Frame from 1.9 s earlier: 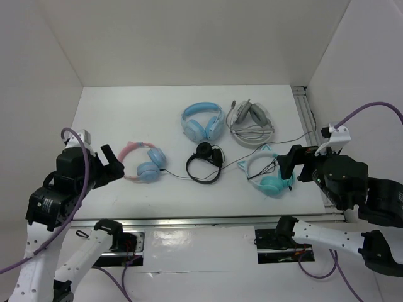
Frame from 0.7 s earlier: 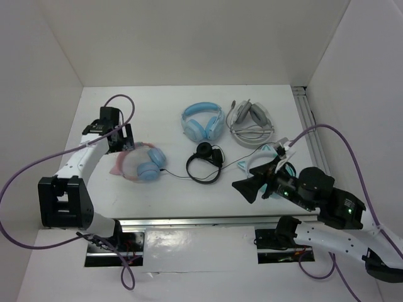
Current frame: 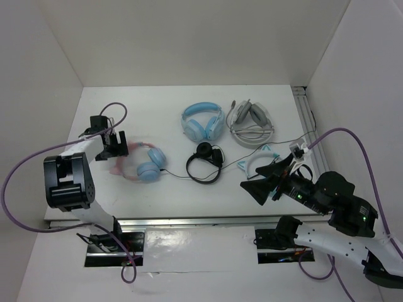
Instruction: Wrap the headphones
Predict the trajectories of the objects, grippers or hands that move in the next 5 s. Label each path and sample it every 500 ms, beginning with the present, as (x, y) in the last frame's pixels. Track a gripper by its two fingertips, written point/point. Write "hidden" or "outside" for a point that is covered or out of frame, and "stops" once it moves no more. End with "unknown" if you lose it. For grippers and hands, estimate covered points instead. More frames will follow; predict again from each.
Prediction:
pink and blue cat-ear headphones with black cable: (139, 162) (137, 161) (139, 163) (141, 164) (141, 159) (134, 125) (136, 123) (141, 124) (142, 120) (138, 112) (135, 112)
robot's left gripper: (106, 158)/(125, 155) (114, 158)/(123, 156) (116, 165)/(125, 163) (114, 168)/(128, 165) (119, 170)/(122, 169) (106, 138)/(109, 136) (106, 129)/(109, 128) (108, 128)/(112, 127) (111, 125)/(114, 124) (107, 118)/(110, 117) (102, 117)/(105, 116)
robot's right gripper: (240, 181)/(255, 169) (239, 181)/(254, 168) (242, 179)/(256, 166) (241, 180)/(255, 167) (241, 180)/(255, 167) (225, 176)/(242, 163) (200, 150)/(218, 131) (205, 136)/(225, 121) (189, 154)/(204, 134) (197, 144)/(198, 143) (202, 137)/(204, 136)

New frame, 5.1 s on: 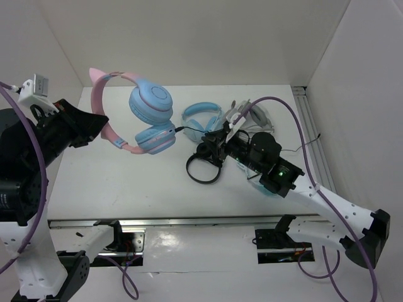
pink and blue cat-ear headphones with black cable: (134, 113) (129, 108) (120, 115) (167, 145) (199, 167) (209, 177) (202, 180) (196, 180) (187, 169) (166, 140) (152, 117)
robot's left gripper: (104, 117)/(107, 116) (99, 115)/(102, 113) (91, 127)/(95, 125) (147, 142)/(150, 142) (181, 156)/(183, 158) (189, 160)/(192, 163) (176, 162)/(179, 164) (169, 161)/(171, 164) (156, 150)/(159, 152) (140, 137)/(144, 137) (127, 126)/(129, 125)
robot's right gripper: (202, 137)/(205, 134) (204, 145)/(207, 142) (227, 130)/(227, 130) (222, 115)/(222, 115) (206, 133)/(206, 133) (215, 130)/(215, 130) (224, 126)/(224, 126) (214, 129)/(214, 129) (198, 145)/(199, 145) (189, 161)/(190, 158) (179, 190)/(179, 187)

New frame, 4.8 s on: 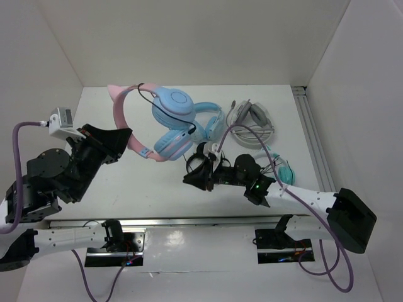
pink and blue cat-ear headphones with black cable: (154, 123) (148, 108) (164, 125) (172, 142) (177, 159) (179, 171) (176, 177) (174, 184) (167, 180) (160, 176) (155, 167)
robot's left gripper: (128, 129)/(131, 128) (120, 121)/(123, 120) (127, 131)/(131, 130) (132, 144)/(135, 143) (143, 160)/(146, 159) (148, 163)/(152, 164) (146, 163)/(149, 165) (149, 165)/(152, 167) (138, 161)/(142, 163) (134, 155)/(137, 157) (127, 149)/(130, 151)
robot's right gripper: (183, 180)/(183, 177) (176, 207)/(176, 206) (165, 215)/(165, 215) (170, 192)/(170, 192) (184, 172)/(184, 172) (184, 160)/(184, 160) (187, 151)/(187, 151) (197, 144)/(197, 143) (204, 133)/(206, 131) (200, 137)/(202, 134) (197, 140)/(197, 140)

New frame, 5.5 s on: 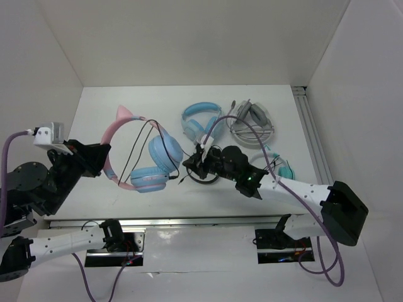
pink and blue cat-ear headphones with black cable: (143, 151) (141, 142) (141, 138) (141, 134) (138, 133) (136, 132) (134, 132) (132, 133) (137, 138) (149, 146) (161, 155)
robot's left gripper: (107, 144)/(110, 144) (106, 143)/(109, 141) (111, 143)/(114, 141) (110, 142)/(113, 140) (109, 141)/(111, 139) (106, 141)/(109, 139) (106, 141)/(108, 139) (101, 144)/(104, 142) (106, 150)/(109, 148) (116, 150)/(119, 148) (129, 151)/(133, 151)
robot's right gripper: (183, 162)/(183, 162) (161, 186)/(161, 186) (142, 214)/(143, 211) (138, 219)/(139, 212) (138, 221)/(139, 212) (139, 217)/(140, 211) (140, 213)/(140, 212) (140, 227)/(140, 227) (141, 221)/(141, 221) (154, 201)/(154, 201) (166, 189)/(166, 188)

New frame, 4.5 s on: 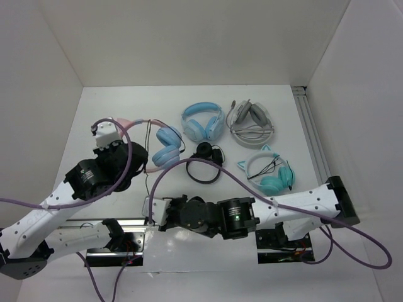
pink and blue cat-ear headphones with black cable: (149, 145) (161, 155) (169, 165) (174, 174) (173, 175) (171, 175) (168, 177) (161, 167) (143, 135) (126, 117) (112, 112)
robot's left gripper: (116, 150)/(119, 148) (129, 151)/(133, 151) (138, 154)/(142, 155) (148, 159)/(151, 161) (146, 157)/(150, 159) (144, 156)/(148, 158) (140, 160)/(143, 162) (132, 157)/(136, 158) (116, 142)/(119, 141) (99, 111)/(102, 110) (88, 123)/(90, 121)
robot's right gripper: (154, 201)/(154, 201) (166, 189)/(166, 188) (184, 157)/(184, 157) (188, 152)/(188, 151) (192, 153)/(192, 152) (196, 149)/(199, 144) (204, 143)/(220, 122) (207, 136)/(227, 117) (212, 138)/(236, 126) (198, 173)/(216, 159) (191, 178)/(209, 163)

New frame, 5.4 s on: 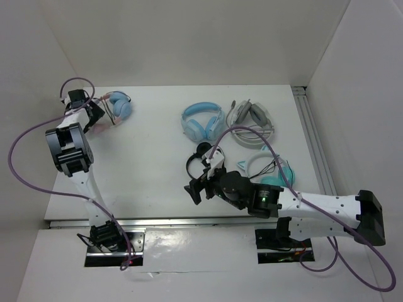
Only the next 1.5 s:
robot's left gripper: (88, 129)/(100, 116) (74, 98)/(87, 80) (104, 171)/(124, 170) (105, 190)/(126, 186)
robot's right gripper: (185, 186)/(203, 171) (183, 179)/(203, 164) (231, 165)/(253, 156) (244, 170)/(266, 162)

